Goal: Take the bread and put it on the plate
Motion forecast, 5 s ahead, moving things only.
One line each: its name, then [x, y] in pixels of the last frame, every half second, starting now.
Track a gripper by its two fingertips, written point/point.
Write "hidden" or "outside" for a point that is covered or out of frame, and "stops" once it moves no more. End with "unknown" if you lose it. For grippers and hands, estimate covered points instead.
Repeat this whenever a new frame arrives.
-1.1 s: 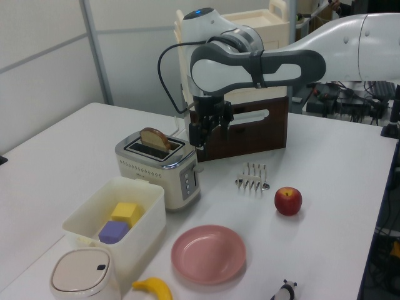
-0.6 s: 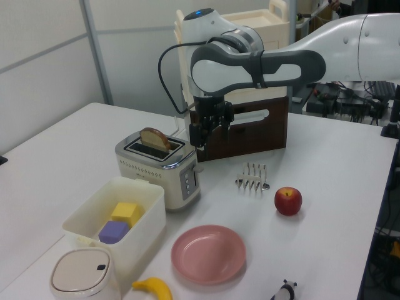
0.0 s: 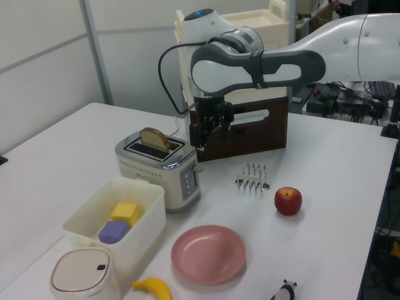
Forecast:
slice of bread: [156, 149] [156, 149] [156, 149] [156, 149] [156, 149] [156, 145] [150, 109] [167, 122] [200, 158] [221, 202] [220, 222]
gripper: [225, 139]/[205, 155] [218, 134]/[198, 149] [192, 122]/[172, 136] [174, 136]/[154, 150] [169, 135]/[153, 144] [161, 135]/[159, 137] [155, 99]/[153, 100] [167, 99]/[165, 100] [202, 139]/[200, 141] [213, 186]/[212, 189] [214, 210]/[213, 212]

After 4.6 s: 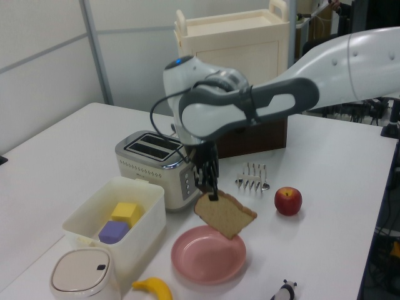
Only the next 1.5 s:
slice of bread: [224, 214] [218, 225] [209, 245] [204, 257]
gripper: [215, 197]/[214, 199] [212, 209]/[211, 212] [211, 196]/[200, 216] [204, 176]/[187, 197]

